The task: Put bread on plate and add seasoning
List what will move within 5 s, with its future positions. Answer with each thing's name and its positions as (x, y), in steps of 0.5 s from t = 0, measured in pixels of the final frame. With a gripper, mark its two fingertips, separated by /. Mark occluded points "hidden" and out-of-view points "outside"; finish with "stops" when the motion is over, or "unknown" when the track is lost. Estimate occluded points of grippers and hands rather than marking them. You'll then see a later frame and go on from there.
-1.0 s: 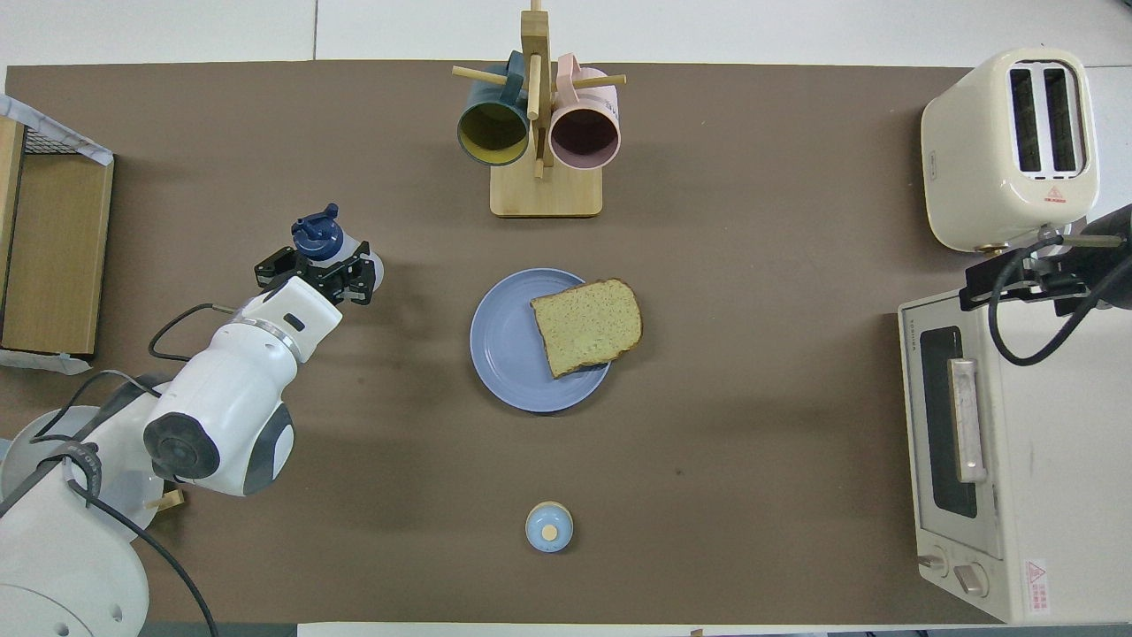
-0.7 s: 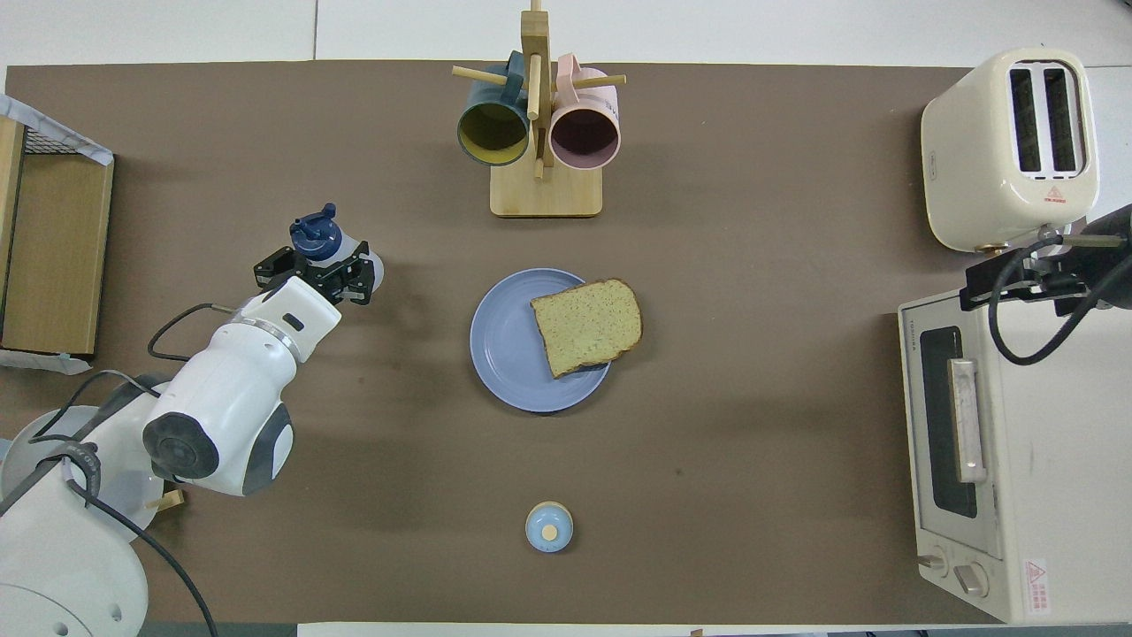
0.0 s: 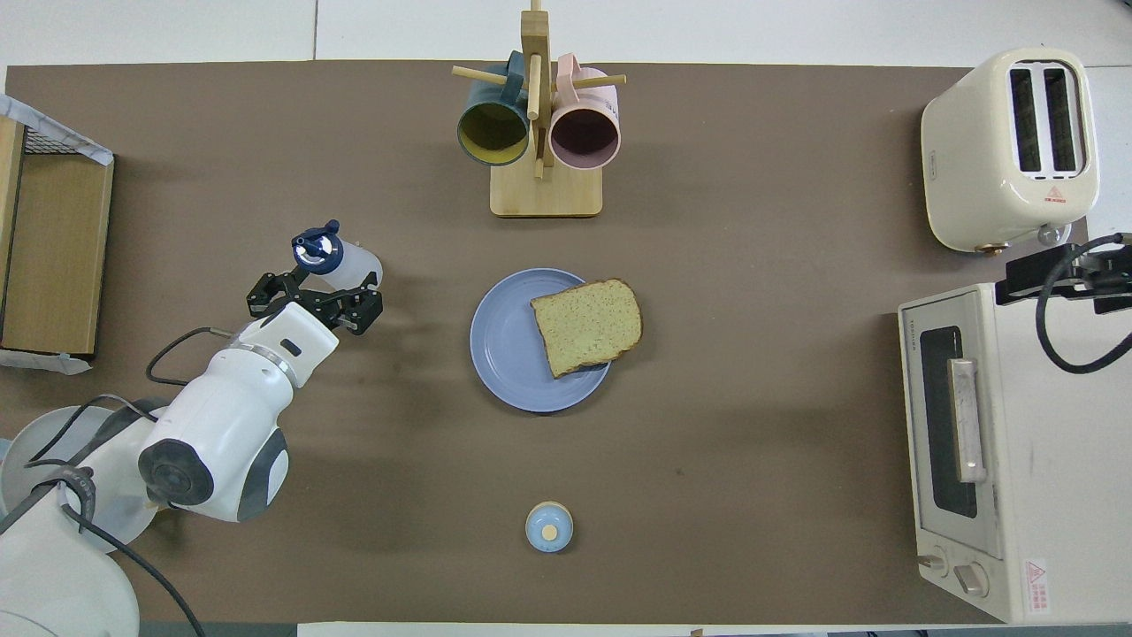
robot's left gripper: (369, 272)/(307, 262) (369, 319)/(306, 306) (445, 354)/(385, 335) (473, 339)/(411, 324) (473, 296)/(404, 286) (456, 266)/(381, 262) (357, 226)/(272, 226) (211, 231)/(122, 218) (184, 257)/(96, 246) (164, 284)/(69, 280) (173, 283)/(77, 284)

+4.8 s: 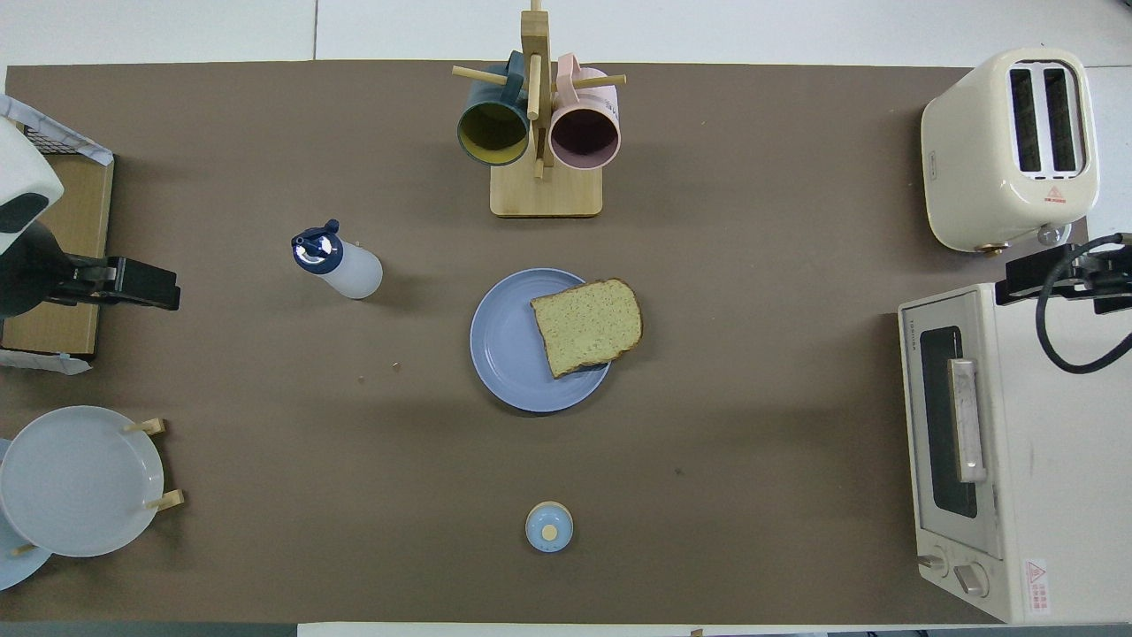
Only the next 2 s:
robot's left gripper: (167, 295)/(71, 292) (181, 274)/(87, 276) (173, 269)/(76, 270) (172, 280)/(75, 280) (173, 280)/(76, 280)

